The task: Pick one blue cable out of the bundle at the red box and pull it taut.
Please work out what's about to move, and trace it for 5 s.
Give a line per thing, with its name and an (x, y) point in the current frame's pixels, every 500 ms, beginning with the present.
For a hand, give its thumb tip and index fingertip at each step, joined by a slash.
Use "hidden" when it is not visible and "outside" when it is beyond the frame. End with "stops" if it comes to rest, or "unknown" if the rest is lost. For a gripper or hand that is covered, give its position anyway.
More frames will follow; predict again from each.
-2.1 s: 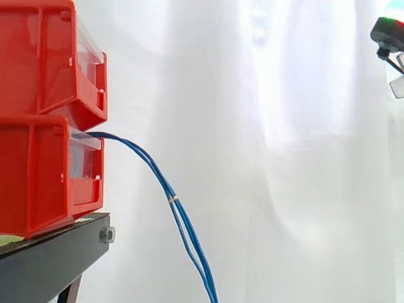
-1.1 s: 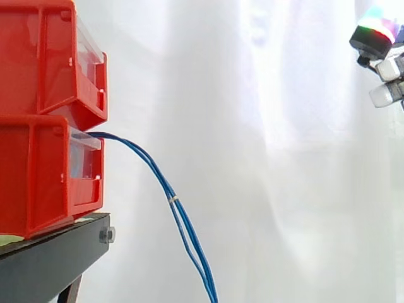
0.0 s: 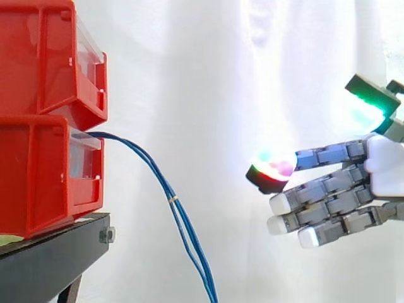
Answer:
five-fingered robot hand: (350, 122)/(278, 153) (303, 163)/(229, 191) (235, 191)/(151, 221) (232, 198)/(162, 224) (229, 202)/(172, 222) (227, 201)/(171, 218) (225, 200)/(170, 215) (222, 200)/(173, 216) (219, 201)/(177, 216) (213, 214)/(172, 225) (208, 210)/(168, 219)

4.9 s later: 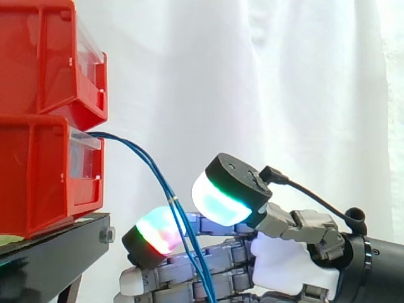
blue cable with tape marker: (174, 198) (174, 198) (174, 198) (174, 198) (174, 197) (176, 197) (173, 198) (170, 199) (174, 198) (188, 193) (207, 186)
plain blue cable: (171, 201) (171, 201) (171, 201) (171, 201) (172, 200) (174, 200) (171, 201) (169, 200) (172, 197) (182, 188) (197, 177)
plain blue cable: (175, 196) (175, 196) (175, 196) (175, 196) (176, 196) (177, 195) (174, 197) (171, 198) (174, 196) (186, 189) (202, 180)
five-fingered robot hand: (210, 210)/(169, 220) (203, 210)/(163, 218) (201, 210)/(161, 218) (199, 210)/(159, 218) (193, 208)/(156, 213) (188, 197)/(156, 199) (190, 195)/(153, 202) (188, 207)/(156, 206) (188, 207)/(160, 202) (192, 187)/(166, 184) (204, 171)/(179, 173)

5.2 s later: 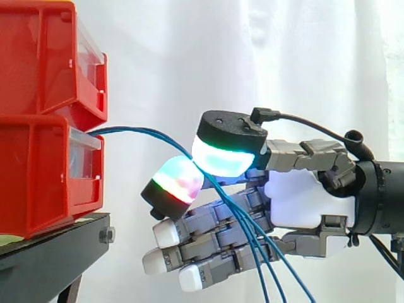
blue cable with tape marker: (215, 182) (226, 181) (237, 179) (243, 174) (241, 175) (245, 179) (239, 178) (233, 177) (234, 177) (237, 176) (235, 174)
plain blue cable: (203, 172) (212, 169) (222, 167) (228, 163) (226, 163) (225, 165) (224, 167) (223, 168) (222, 167) (224, 165) (225, 165)
plain blue cable: (210, 176) (219, 173) (230, 171) (236, 167) (234, 167) stops
five-fingered robot hand: (210, 166)/(186, 169) (217, 159)/(189, 162) (221, 153)/(194, 159) (218, 145)/(200, 156) (219, 146)/(199, 156) (225, 150)/(196, 157) (225, 158)/(198, 158) (225, 166)/(200, 160) (227, 164)/(198, 161) (219, 151)/(199, 160) (220, 156)/(203, 159)

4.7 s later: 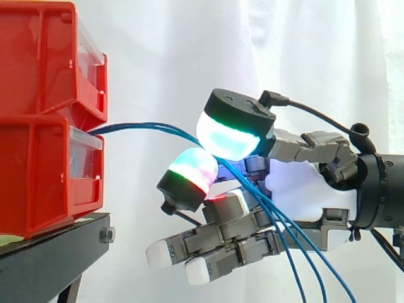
blue cable with tape marker: (237, 175) (234, 173) (240, 174) (242, 172) (241, 168) (235, 171) (243, 175) (234, 176) (232, 177) (230, 177) (214, 180)
plain blue cable: (225, 165) (225, 165) (226, 164) (229, 163) (233, 160) (233, 159) (242, 158) (224, 165) (221, 165) stops
plain blue cable: (232, 169) (232, 168) (234, 167) (237, 166) (242, 163) (245, 163) (261, 163) (245, 158) (236, 163) (227, 168) (225, 170)
five-fingered robot hand: (215, 146)/(201, 160) (223, 163)/(205, 158) (217, 143)/(200, 158) (216, 142)/(204, 156) (219, 141)/(209, 153) (228, 156)/(203, 152) (228, 140)/(199, 153) (221, 123)/(195, 157) (217, 130)/(194, 157) (213, 138)/(192, 158) (211, 136)/(193, 157)

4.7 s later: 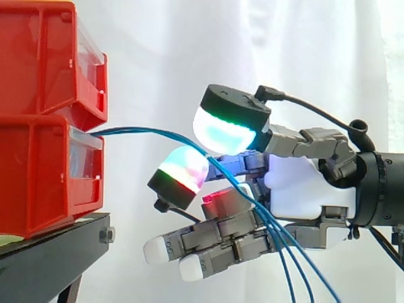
blue cable with tape marker: (230, 177) (203, 182) (177, 187) (172, 190) (178, 191) (176, 190) (177, 191) (176, 191) (174, 190) (175, 190) (177, 191)
plain blue cable: (217, 166) (220, 165) (223, 164) (220, 165) (213, 166) (207, 170) (211, 169) (215, 171) (217, 168) (216, 168) (216, 165)
plain blue cable: (223, 170) (227, 170) (230, 170) (226, 169) (219, 170) (213, 173) (221, 171) (228, 170) (223, 170) stops
five-fingered robot hand: (211, 141)/(192, 158) (211, 132)/(193, 157) (211, 123)/(195, 155) (211, 122)/(193, 156) (210, 128)/(189, 161) (205, 143)/(187, 168) (207, 153)/(189, 163) (211, 149)/(189, 161) (209, 137)/(189, 161) (211, 156)/(190, 161) (213, 138)/(190, 160)

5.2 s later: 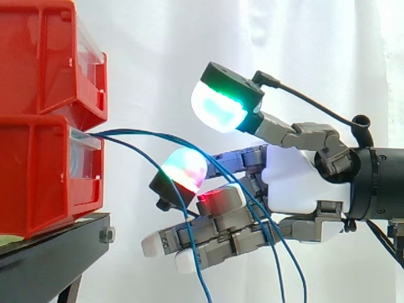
plain blue cable: (223, 169) (227, 167) (228, 166) (231, 166) (236, 166) (236, 165) (232, 164) (236, 166) (228, 169) (227, 171) (243, 174)
five-fingered robot hand: (208, 117)/(190, 160) (208, 143)/(193, 160) (217, 149)/(193, 157) (214, 145)/(193, 155) (208, 144)/(194, 155) (217, 153)/(194, 155) (208, 132)/(195, 153) (212, 152)/(195, 155) (214, 151)/(203, 170) (217, 154)/(209, 176) (228, 164)/(211, 169)

